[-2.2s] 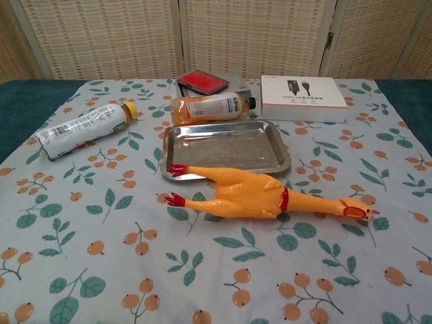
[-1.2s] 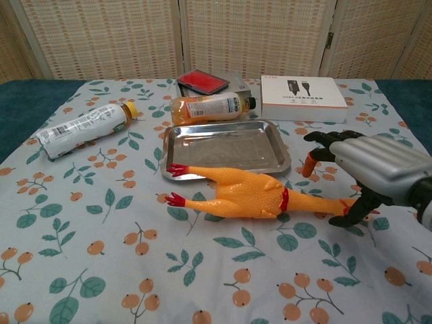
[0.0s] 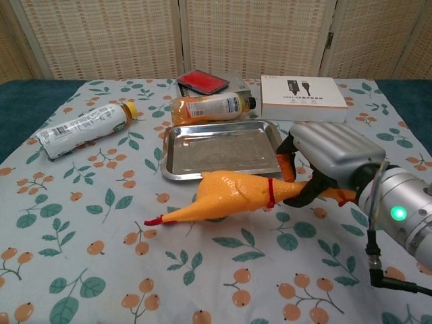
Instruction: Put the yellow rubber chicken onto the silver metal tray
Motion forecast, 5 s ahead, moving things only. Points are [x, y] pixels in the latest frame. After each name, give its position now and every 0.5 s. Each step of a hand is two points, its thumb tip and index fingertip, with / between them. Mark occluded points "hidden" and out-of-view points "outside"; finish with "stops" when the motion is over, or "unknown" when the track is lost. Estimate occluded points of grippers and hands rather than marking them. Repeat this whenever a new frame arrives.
yellow rubber chicken: [252, 194] [211, 171] [157, 173] [131, 174] [114, 173] [110, 180] [117, 185] [124, 179] [127, 180] [129, 176] [130, 171]
left robot hand: outside outside [3, 197]/[53, 124] [49, 196]/[89, 130] [74, 200]/[107, 139] [86, 201]/[109, 148] [94, 205]/[107, 161] [101, 202]/[120, 154] [104, 213]/[138, 151] [106, 202]/[129, 150] [108, 190]/[123, 148]
right robot hand: [284, 201]/[290, 180] [240, 182]/[252, 162] [190, 186]/[200, 165] [164, 187]/[175, 167] [147, 187]/[158, 167] [146, 190]/[156, 169] [155, 190]/[164, 169] [160, 187]/[170, 167] [163, 187]/[172, 166] [163, 184]/[173, 164] [163, 182]/[174, 162]

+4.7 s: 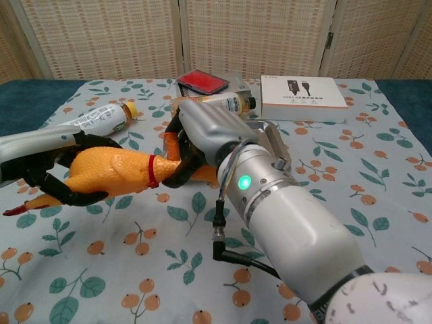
yellow rubber chicken: [130, 173] [131, 170] [136, 171] [154, 164] [191, 147] [212, 139] [213, 140] [221, 144] [228, 143] [234, 142] [234, 152]
silver metal tray: [225, 150] [225, 150] [225, 150] [225, 150] [225, 150] [224, 150] [219, 154] stops
left robot hand: [107, 194]/[123, 150] [109, 188]/[122, 146] [113, 195]/[141, 140] [97, 197]/[134, 134] [60, 171]/[92, 109] [45, 155]/[73, 97] [48, 150]/[74, 95] [49, 148]/[74, 93] [51, 144]/[75, 91] [51, 142]/[75, 89] [14, 126]/[39, 65]
right robot hand: [163, 182]/[174, 162] [163, 182]/[175, 161] [170, 180]/[181, 159] [185, 172]/[196, 150] [216, 157]/[228, 137] [233, 149]/[245, 132] [232, 152]/[242, 135] [239, 155]/[247, 137] [245, 159]/[240, 113] [243, 152]/[235, 90] [275, 141]/[252, 61]

